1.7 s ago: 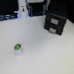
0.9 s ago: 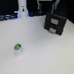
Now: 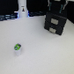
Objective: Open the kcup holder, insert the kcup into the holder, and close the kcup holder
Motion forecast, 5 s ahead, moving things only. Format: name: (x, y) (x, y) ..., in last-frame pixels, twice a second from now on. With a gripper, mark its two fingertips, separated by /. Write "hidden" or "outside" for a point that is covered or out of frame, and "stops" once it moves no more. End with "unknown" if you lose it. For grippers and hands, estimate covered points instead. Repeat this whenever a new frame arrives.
black k-cup drawer with silver handle: (56, 20) (56, 20) (56, 20) (56, 20) (56, 20) (56, 21) (55, 23) (54, 25) (54, 26) (54, 27) (53, 27)
robot gripper: (50, 10)/(60, 13) (50, 14)/(60, 17) (50, 19)/(60, 21) (51, 22)/(59, 24) (51, 22)/(58, 24) (51, 23)/(58, 25) (50, 26)/(58, 29) (49, 30)/(57, 32) (48, 32)/(56, 35) (46, 34)/(56, 37) (45, 33)/(55, 38)

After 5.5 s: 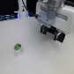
white k-cup with green lid: (18, 49) (18, 49) (18, 49) (18, 49) (18, 49) (18, 49) (18, 49) (18, 49) (18, 50) (19, 47) (22, 43)
robot gripper: (43, 33)/(55, 38) (39, 32)/(47, 41) (34, 32)/(40, 44) (30, 33)/(33, 47) (24, 36)/(25, 49) (18, 40)/(19, 53) (17, 44)/(16, 58) (17, 46)/(17, 56) (17, 47)/(17, 55) (19, 45)/(18, 53) (21, 40)/(21, 48)

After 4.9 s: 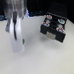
white k-cup with green lid: (21, 45) (27, 36) (37, 24) (46, 15) (53, 14) (57, 13) (58, 14) (57, 17) (56, 19) (55, 20) (55, 21)
robot gripper: (20, 43)/(20, 50) (26, 32)/(27, 38) (35, 19)/(40, 24) (43, 12)/(49, 14) (50, 10)/(57, 13) (53, 10)/(61, 12) (55, 11)/(62, 13) (54, 14)/(61, 16) (53, 17)/(60, 19) (52, 17)/(59, 20) (52, 18)/(59, 21)

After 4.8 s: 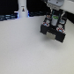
white k-cup with green lid: (55, 20) (54, 22) (54, 24) (54, 24) (54, 25) (54, 25) hidden hidden hidden hidden hidden
black k-cup drawer with silver handle: (53, 28) (53, 28) (54, 28) (54, 28) (54, 28) (54, 28) (54, 28) (54, 28) (55, 25) (55, 22) (56, 20)
robot gripper: (52, 18)/(59, 20) (52, 19)/(60, 21) (51, 20)/(62, 23) (50, 23)/(62, 27) (48, 26)/(61, 31) (46, 30)/(59, 36) (47, 34)/(60, 38) (48, 38)/(60, 41) (51, 34)/(61, 35) (54, 30)/(64, 30) (55, 25)/(64, 25)

